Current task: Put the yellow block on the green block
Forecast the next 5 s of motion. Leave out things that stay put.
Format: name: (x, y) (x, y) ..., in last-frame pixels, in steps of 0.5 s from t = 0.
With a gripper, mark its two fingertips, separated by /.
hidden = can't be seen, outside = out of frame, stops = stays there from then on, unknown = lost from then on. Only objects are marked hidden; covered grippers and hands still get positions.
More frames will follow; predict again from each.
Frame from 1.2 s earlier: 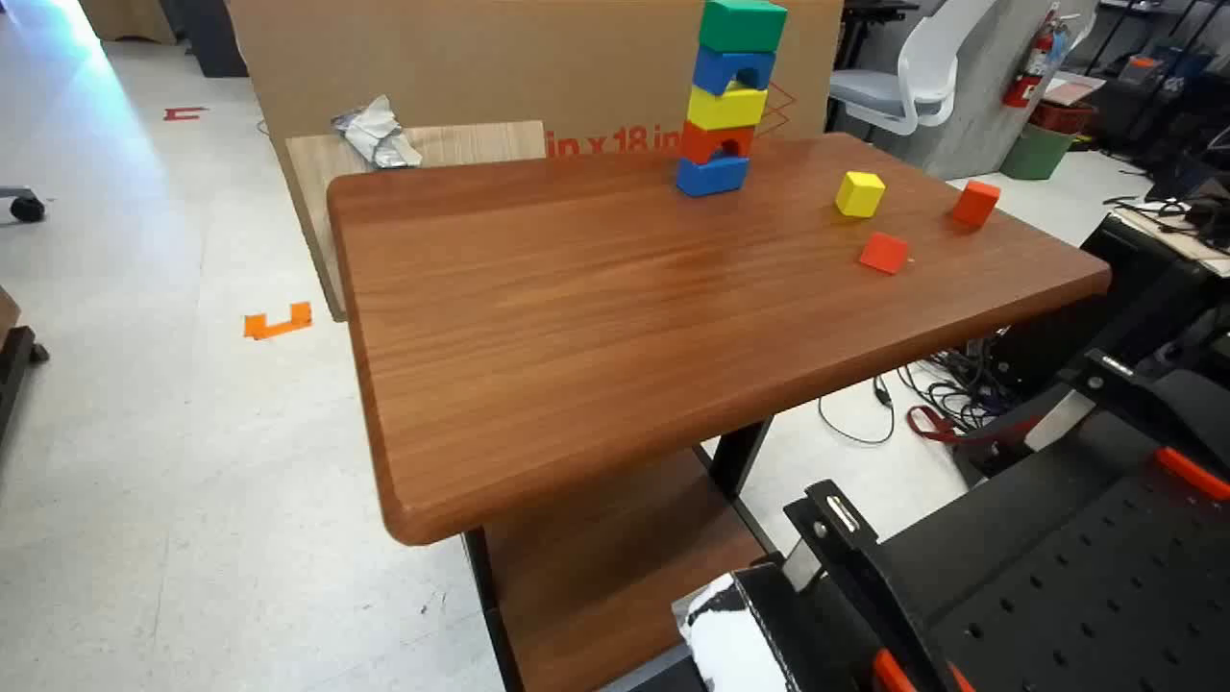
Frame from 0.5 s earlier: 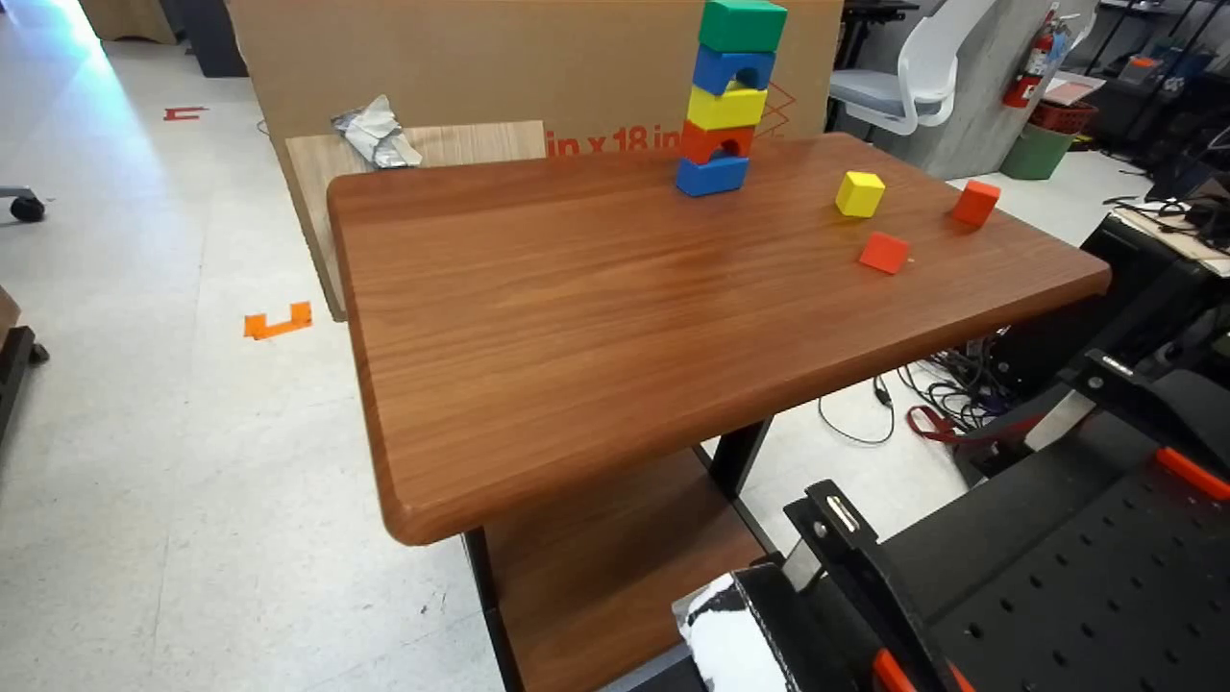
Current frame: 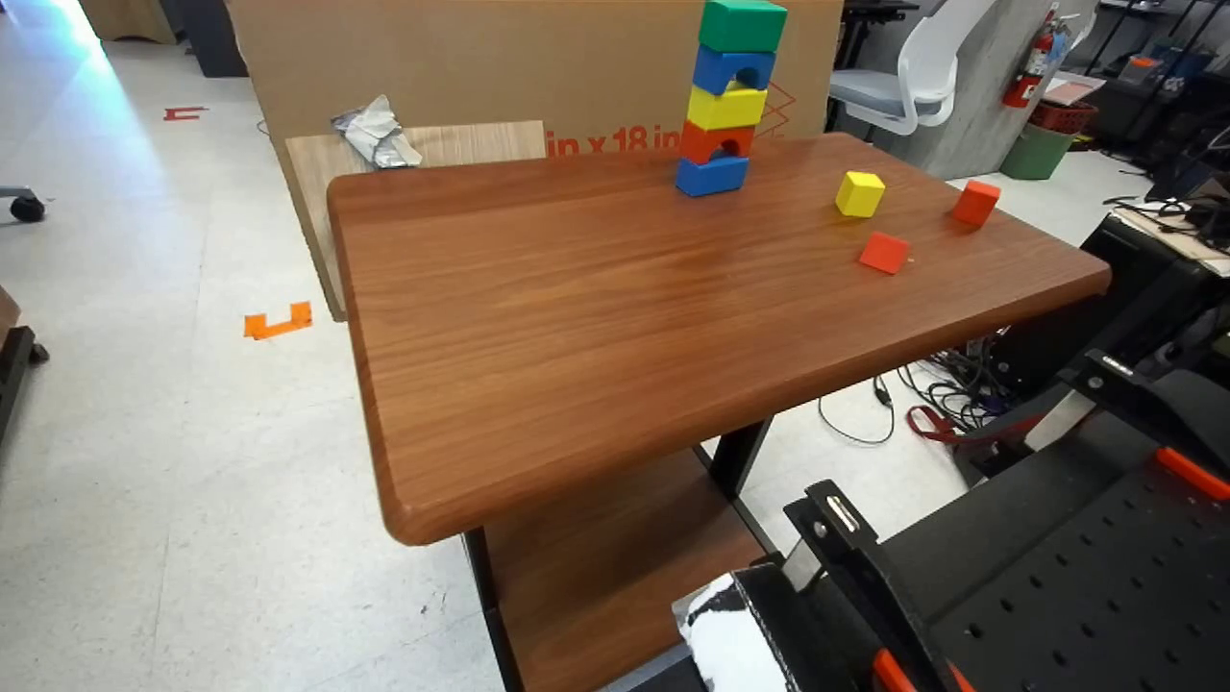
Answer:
gripper: outside outside outside (1076, 61)/(990, 32) (1016, 139)/(925, 123) (956, 156)/(866, 142) (934, 174)/(844, 163) (924, 183)/(836, 177) (886, 198)/(825, 196) (873, 194)/(843, 192) (906, 90)/(872, 84)

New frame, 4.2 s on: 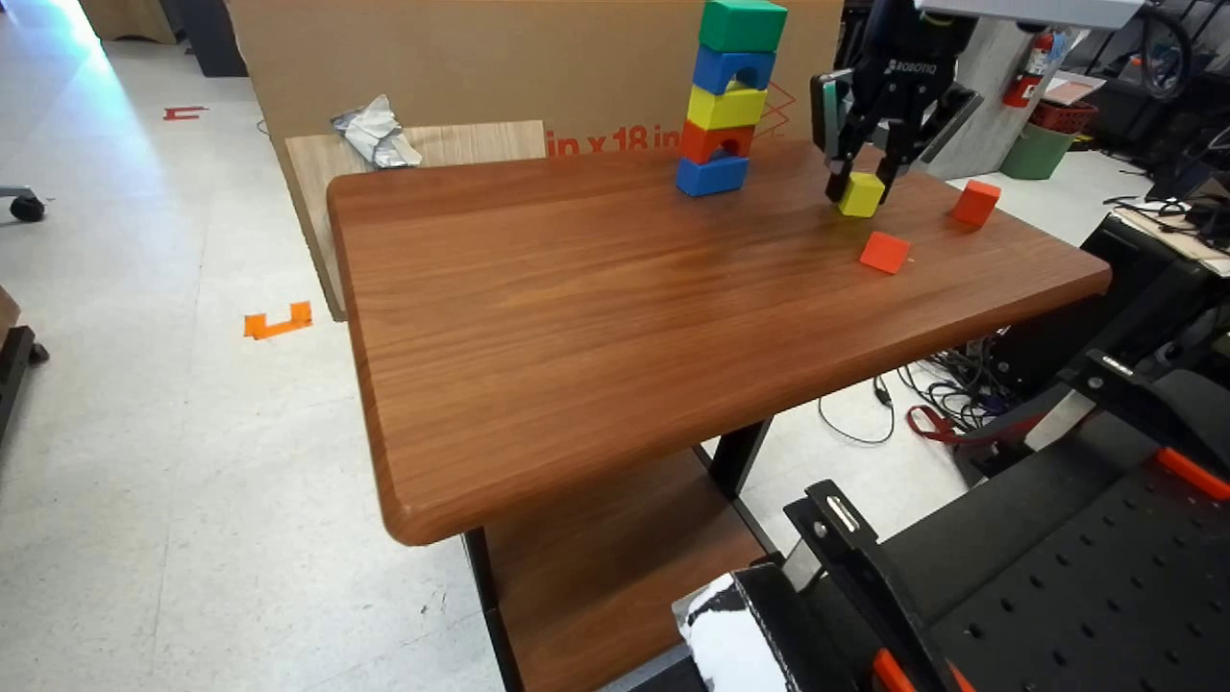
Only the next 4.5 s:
small yellow cube: (859, 194) hidden hidden hidden hidden hidden hidden (766, 1) stops
gripper: (874, 201)/(833, 200) (886, 170)/(854, 167) (905, 29)/(871, 21) outside outside outside outside outside outside outside

